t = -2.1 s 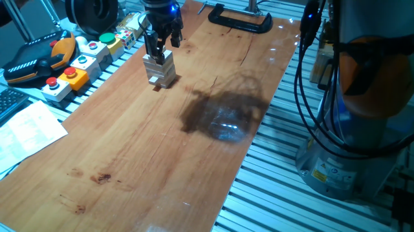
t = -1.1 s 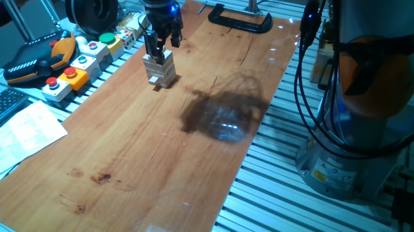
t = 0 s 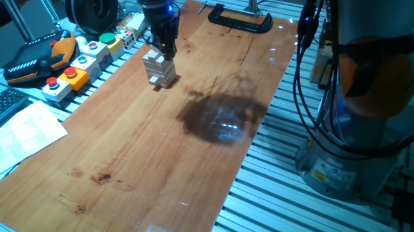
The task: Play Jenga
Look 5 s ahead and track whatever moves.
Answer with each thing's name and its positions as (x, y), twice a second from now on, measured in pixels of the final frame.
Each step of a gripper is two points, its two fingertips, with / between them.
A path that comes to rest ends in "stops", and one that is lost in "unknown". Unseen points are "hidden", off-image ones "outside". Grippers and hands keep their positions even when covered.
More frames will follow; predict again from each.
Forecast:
gripper: (169, 59)/(171, 56) (170, 58)/(170, 58) (169, 62)/(169, 62) (167, 67)/(167, 67) (164, 71)/(164, 71) (161, 74)/(161, 74) stops

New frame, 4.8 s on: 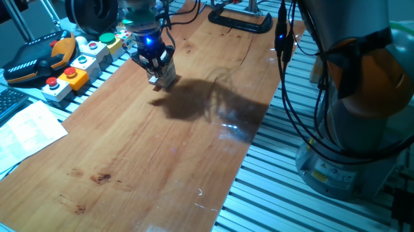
gripper: (159, 76)/(159, 75) (159, 75)/(159, 75) (157, 76)/(157, 76) (156, 77)/(156, 77) (154, 76)/(154, 76) (152, 77)/(152, 78) (150, 78)/(150, 78) (148, 77)/(154, 78) (146, 76)/(156, 80) stops

